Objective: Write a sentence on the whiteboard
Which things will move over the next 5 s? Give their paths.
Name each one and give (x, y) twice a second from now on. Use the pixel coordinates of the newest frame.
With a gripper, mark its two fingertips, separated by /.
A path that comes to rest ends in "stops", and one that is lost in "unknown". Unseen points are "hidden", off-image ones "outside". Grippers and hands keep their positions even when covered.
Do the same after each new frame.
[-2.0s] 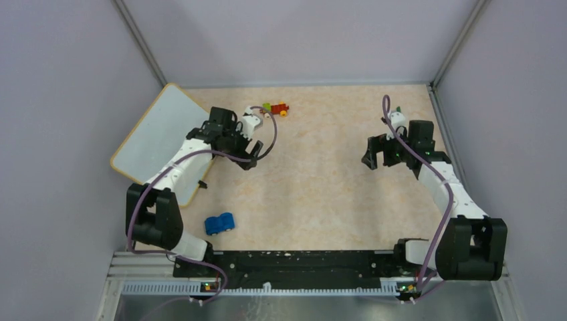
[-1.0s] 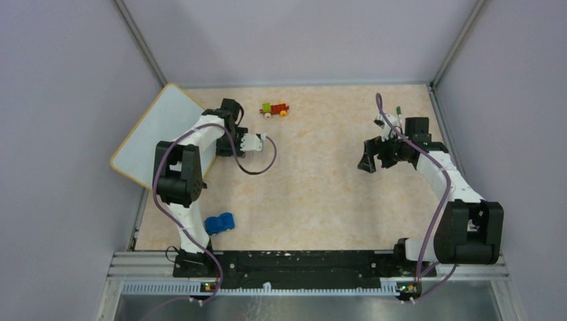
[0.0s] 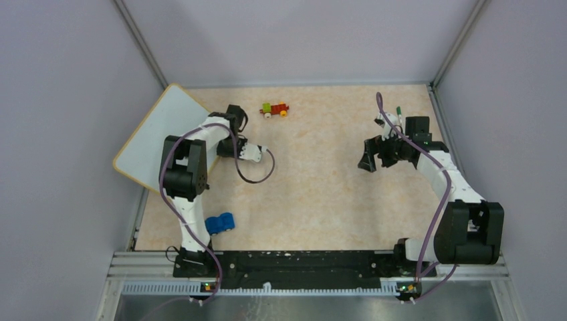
yellow-framed whiteboard: (171, 145) (205, 150) (241, 154) (263, 158) (278, 163) (299, 165) stops
robot's left gripper: (225, 153)/(224, 156) (255, 153)/(253, 156) (283, 165)/(281, 167) (305, 185)/(303, 187) (311, 190)/(309, 191) (333, 194)/(330, 196) (341, 194)/(336, 197) (351, 193)/(332, 207) (349, 174)/(331, 197) (303, 105)/(314, 130) (265, 82)/(288, 94)
robot's right gripper: (359, 165)/(376, 157) (361, 163)/(379, 156) (369, 159)/(388, 153) (371, 157)/(391, 151) (372, 156)/(392, 151) (373, 156)/(393, 151) (375, 155)/(395, 149) (377, 152)/(398, 147) (388, 128)/(409, 125) (397, 130)/(419, 130) (401, 123)/(416, 122)

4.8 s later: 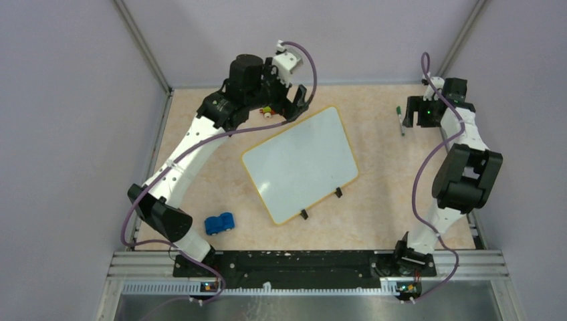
white marker pen: (401, 121) (401, 121) (401, 121) (402, 128) (385, 125) (356, 137) (339, 157) (335, 162) (333, 161) stops
green marker cap: (399, 111) hidden hidden (397, 119) (375, 112) (341, 125) (322, 149) (317, 154) (316, 153) (314, 157) (310, 156)
robot's left gripper: (286, 87)/(307, 106) (258, 90)/(281, 101) (258, 93)/(280, 103) (261, 94)/(282, 106) (271, 96)/(288, 112) (290, 111)/(298, 123) (309, 146)/(310, 149) (312, 156)/(311, 158) stops
robot's right gripper: (403, 124)/(422, 124) (398, 120)/(408, 119) (397, 125)/(404, 125) (401, 128)/(401, 128) (405, 120)/(405, 120) (362, 137)/(362, 137) (341, 160)/(341, 160) (340, 166)/(340, 166) (339, 162)/(339, 162) (337, 164)/(337, 164) (334, 166)/(334, 166)

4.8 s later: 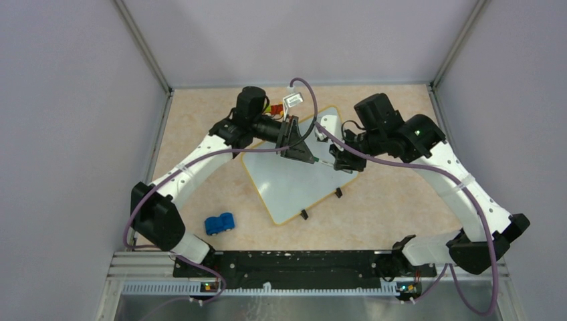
white marker pen: (331, 164) (326, 157) (321, 150) (316, 142) (312, 135) (310, 130) (311, 130) (312, 130) (312, 130) (312, 131) (317, 128)
green marker cap: (313, 159) (307, 152) (302, 146) (297, 139) (293, 133) (291, 130) (292, 130) (293, 130) (294, 130) (294, 131) (289, 127)
robot's left gripper: (314, 158)/(314, 160) (316, 159)/(316, 160) (312, 156)/(312, 156) (297, 138)/(296, 139) (291, 132)/(290, 133) (292, 130)/(292, 130) stops
robot's right gripper: (335, 166)/(335, 166) (335, 167)/(335, 167) (329, 160)/(339, 135) (325, 140)/(339, 119) (317, 138)/(320, 125) (313, 133)/(313, 130) (311, 135)/(312, 132) (308, 135)/(308, 133) (308, 134)/(308, 132) (308, 134)/(309, 131) (311, 131)/(311, 130)

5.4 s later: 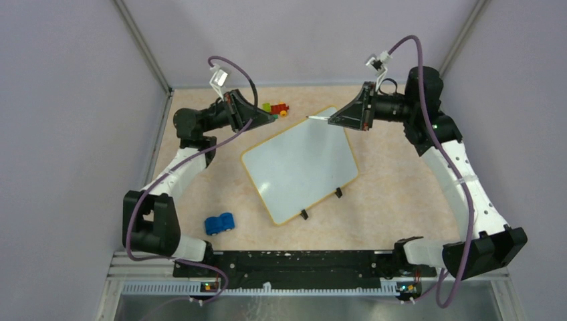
white marker pen: (328, 119) (354, 120) (361, 131) (361, 135) (361, 135) (356, 137) (338, 147) (328, 155) (312, 165) (293, 164) (286, 157)
green marker cap: (273, 117) hidden hidden hidden (208, 164) stops
robot's left gripper: (274, 117)/(274, 118) (233, 81)/(234, 81) (210, 152)/(211, 152) (208, 164)/(209, 165) (205, 167)/(214, 169) (200, 145)/(221, 150) (208, 124)/(228, 128) (217, 130)/(233, 137) (227, 136)/(239, 147) (235, 148)/(242, 155) (257, 151)/(259, 154)
robot's right gripper: (329, 119)/(329, 119) (360, 113)/(361, 113) (360, 131)/(361, 131) (361, 135)/(361, 135) (360, 135)/(361, 135) (355, 137)/(355, 137) (339, 146)/(339, 146) (328, 155)/(329, 154) (316, 164)/(316, 164) (293, 169)/(293, 169) (285, 156)/(285, 155)

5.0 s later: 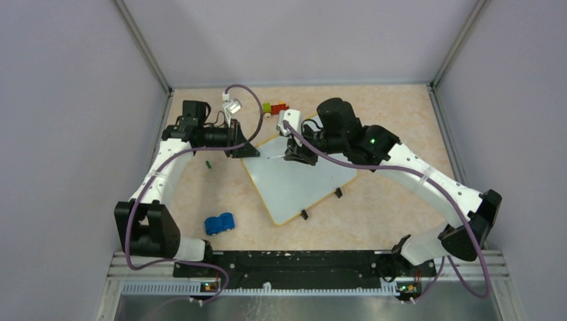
white marker pen: (286, 156) (277, 164) (271, 163) (267, 160) (267, 162) (269, 166) (270, 166) (269, 162) (269, 159) (272, 164) (276, 163)
robot's right gripper: (284, 156)/(284, 155) (275, 165)/(275, 164) (269, 163)/(269, 162) (265, 161)/(265, 160) (264, 164)/(264, 163) (267, 172)/(268, 171) (269, 169)/(269, 168) (266, 159)/(267, 158) (266, 159)/(266, 158) (271, 165)/(271, 164) (273, 167)/(273, 166)

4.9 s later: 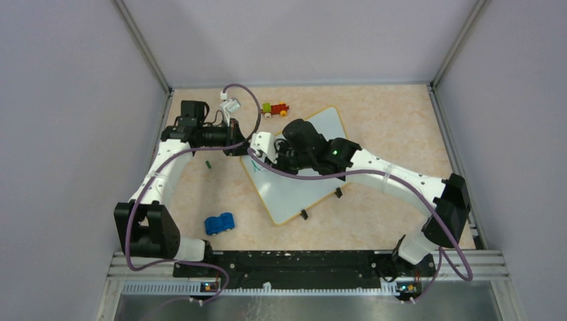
white marker pen: (276, 167) (276, 155) (277, 157) (278, 163) (279, 163) (281, 161) (281, 157) (279, 159) (279, 163) (284, 162) (288, 158)
robot's right gripper: (273, 167)/(273, 166) (274, 156)/(274, 155) (274, 159)/(274, 159) (277, 164)/(277, 163) (276, 165)/(276, 164) (279, 161)/(279, 160) (278, 156)/(279, 155) (275, 160)/(275, 160) (276, 165)/(276, 164) (281, 162)/(282, 161) (284, 160)/(284, 160)

